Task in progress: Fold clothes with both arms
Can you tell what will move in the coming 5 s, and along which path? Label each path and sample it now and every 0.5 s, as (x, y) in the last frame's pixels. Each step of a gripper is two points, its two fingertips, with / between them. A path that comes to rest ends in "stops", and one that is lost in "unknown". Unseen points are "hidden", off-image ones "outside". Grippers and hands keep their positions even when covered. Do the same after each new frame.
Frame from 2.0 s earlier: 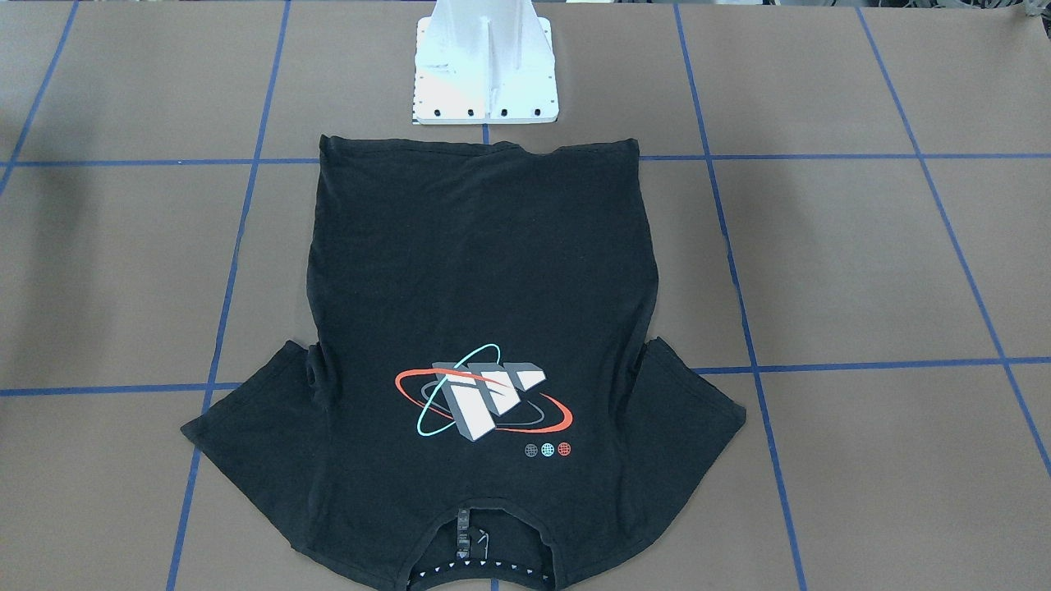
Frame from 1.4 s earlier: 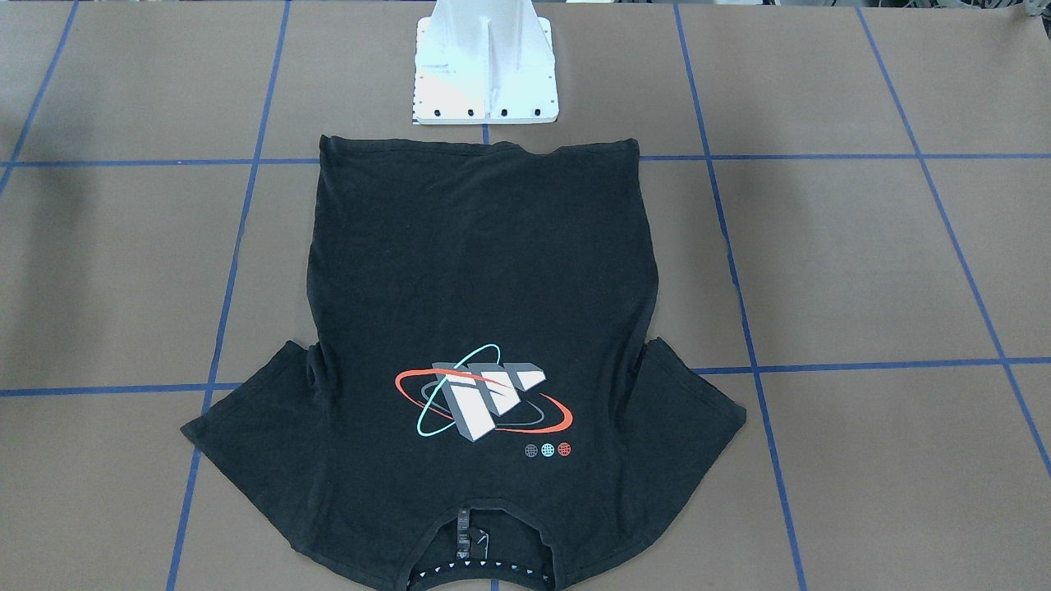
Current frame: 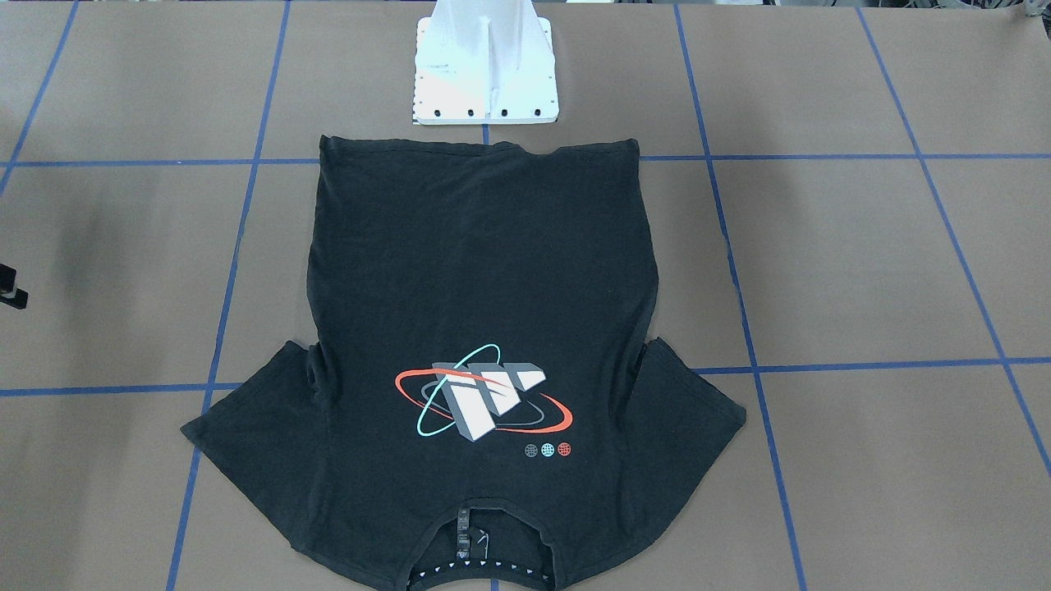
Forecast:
robot's left gripper: outside outside outside outside outside outside outside outside outside outside (1036, 278)/(975, 262)
robot's right gripper: (14, 289)/outside (116, 374)/(49, 385) (171, 432)/(110, 440) (200, 430)/(144, 434) (210, 427)/(160, 430) (201, 430)/(176, 431) (203, 427)/(203, 427) (281, 409)/(281, 409) (364, 422)/(364, 422) (399, 421)/(398, 421) (427, 404)/(394, 404)

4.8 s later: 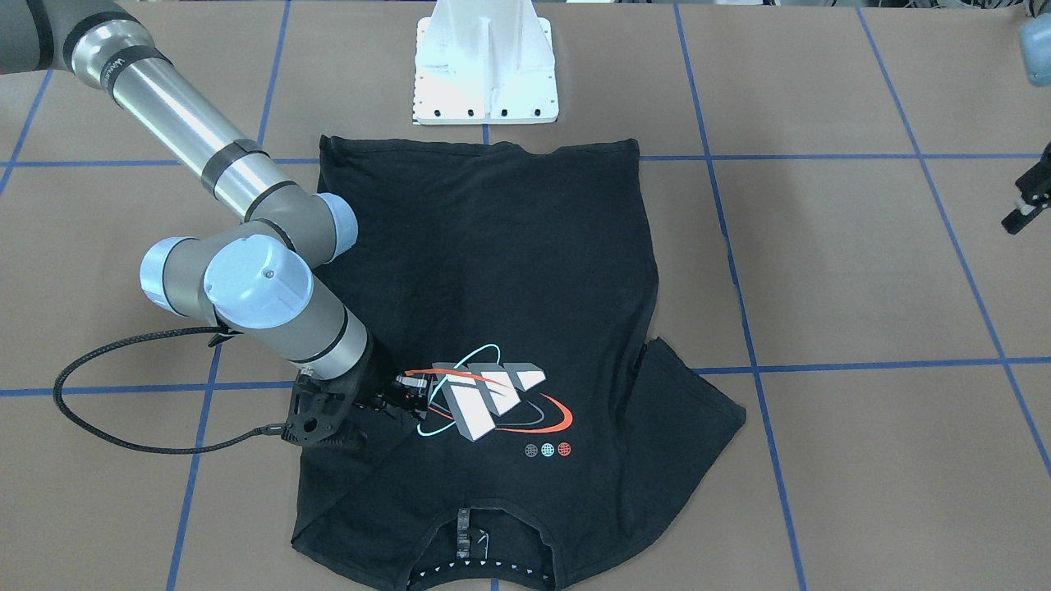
robot's left gripper: outside/(1005, 233) (947, 332)/(889, 315) (837, 387)/(788, 378) (783, 403)/(742, 402) (756, 410)/(725, 411) (754, 414)/(725, 416) (739, 416)/(739, 416) (717, 407)/(717, 407) (641, 398)/(641, 398) (591, 405)/(591, 405) (583, 407)/(582, 407)
robot's right gripper: (417, 414)/(400, 413) (416, 355)/(361, 360) (386, 310)/(332, 318) (380, 306)/(327, 314) (379, 308)/(326, 316) (379, 309)/(327, 317) (382, 308)/(329, 316) (382, 308)/(329, 316) stops

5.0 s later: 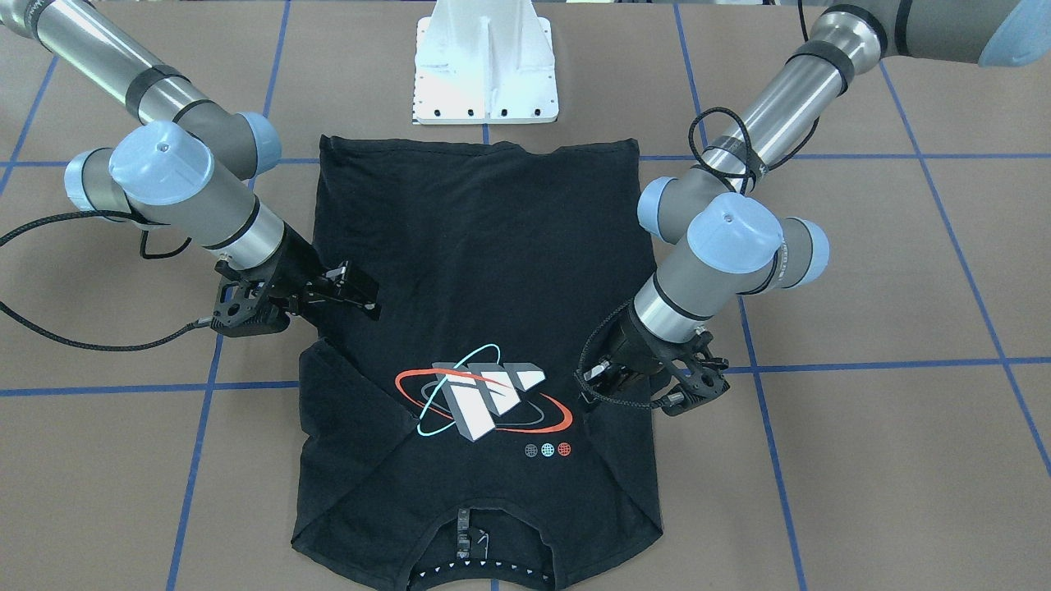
robot's left gripper: (583, 407)/(582, 407) (590, 391)/(556, 400) (605, 357)/(562, 364) (618, 351)/(575, 357) (621, 350)/(578, 357) (623, 351)/(579, 358) (623, 351)/(579, 358) (623, 351)/(579, 358) (623, 351)/(579, 358) (622, 350)/(578, 357) (651, 313)/(610, 316)
robot's right gripper: (376, 314)/(323, 320) (377, 312)/(325, 315) (358, 254)/(313, 251) (340, 189)/(300, 180) (339, 162)/(302, 151) (341, 154)/(312, 144) (338, 151)/(315, 143) (338, 148)/(315, 141) (334, 146)/(317, 140) (326, 141)/(325, 141) (310, 126)/(309, 126)

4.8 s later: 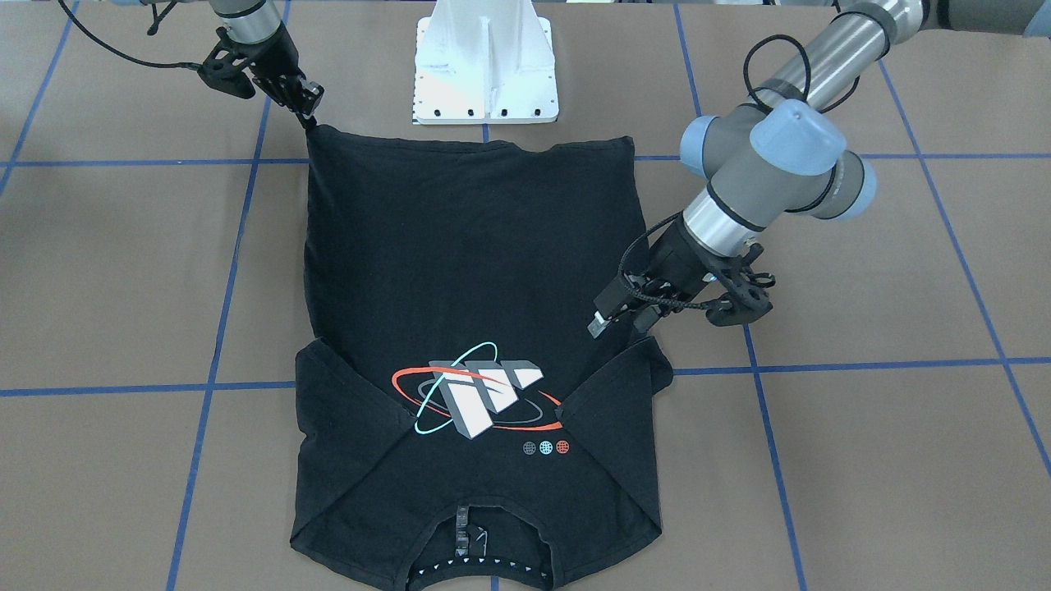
black printed T-shirt: (478, 360) (477, 359) (477, 358) (476, 358) (476, 358) (476, 358) (476, 358) (477, 349) (479, 337) (478, 324) (477, 312)
robot's left gripper: (635, 331)/(592, 336) (663, 272)/(624, 279) (661, 181)/(627, 191) (641, 144)/(612, 156) (638, 143)/(614, 155) (633, 140)/(613, 150) (626, 139)/(615, 144) (620, 133)/(620, 133) (625, 109)/(624, 109) (621, 76)/(621, 76) (618, 71)/(618, 71)
robot's right gripper: (314, 130)/(313, 130) (308, 122)/(308, 122) (310, 121)/(309, 121) (311, 121)/(311, 121) (312, 121)/(311, 121) (312, 121)/(312, 121) (312, 120)/(312, 120) (312, 121)/(312, 121) (315, 111)/(314, 111) (308, 79)/(308, 79) (290, 90)/(290, 90)

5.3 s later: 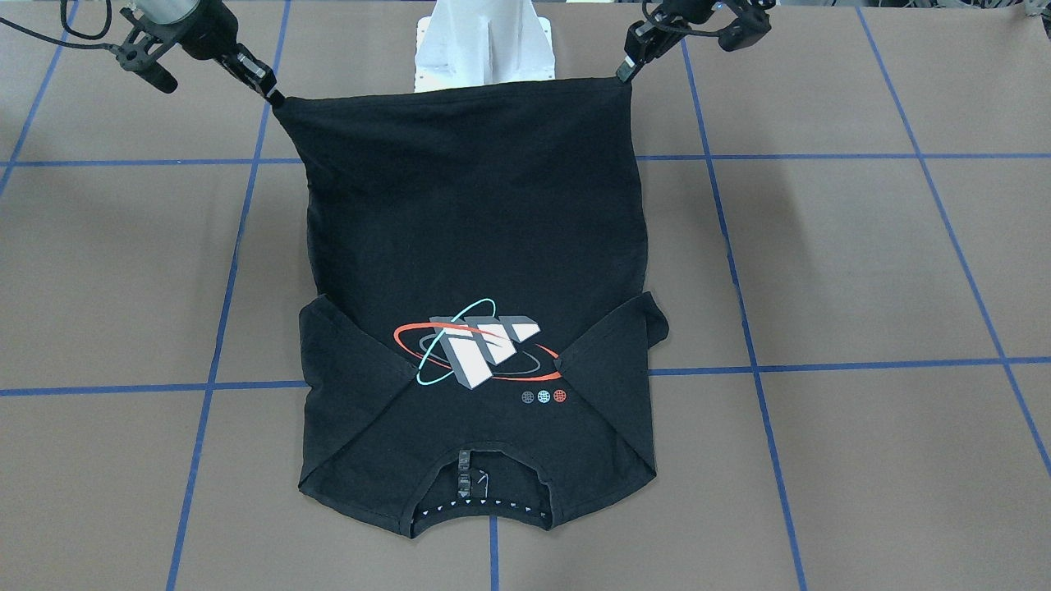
black printed T-shirt: (476, 305) (477, 336) (480, 358) (484, 372) (487, 386) (490, 395) stops
robot's left gripper: (625, 91)/(625, 91) (658, 180)/(658, 180) (696, 257)/(696, 257) (715, 362)/(715, 362) (706, 422)/(706, 423) (711, 441)/(711, 442) (708, 447)/(707, 448) (709, 451)/(708, 453) (715, 451)/(709, 459) (718, 447)/(710, 457) (721, 441)/(712, 452)
robot's right gripper: (280, 111)/(280, 110) (272, 173)/(271, 173) (250, 246)/(250, 246) (254, 329)/(254, 329) (266, 392)/(265, 392) (270, 422)/(270, 421) (281, 435)/(281, 435) (292, 445)/(292, 445) (296, 452)/(294, 450) (337, 441)/(311, 415) (327, 331)/(299, 310)

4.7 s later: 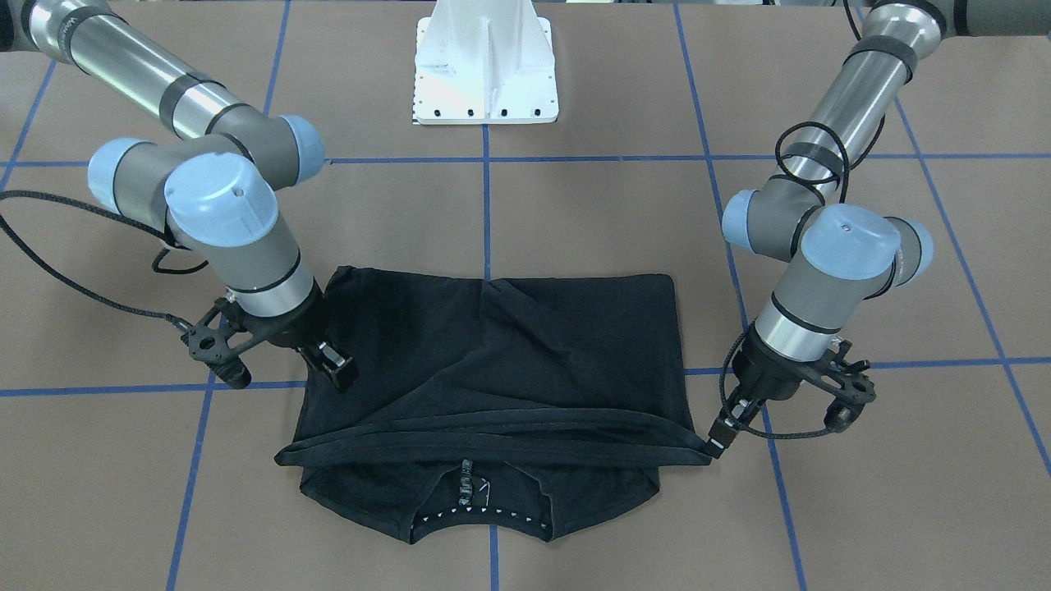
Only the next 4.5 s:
robot's right gripper: (345, 400)/(318, 375) (321, 300)/(294, 280) (347, 275)/(322, 254) (355, 269)/(331, 250) (357, 268)/(334, 250) (353, 269)/(335, 256) (339, 262)/(339, 262) (332, 253)/(332, 253) (308, 217)/(308, 217) (323, 220)/(323, 220)

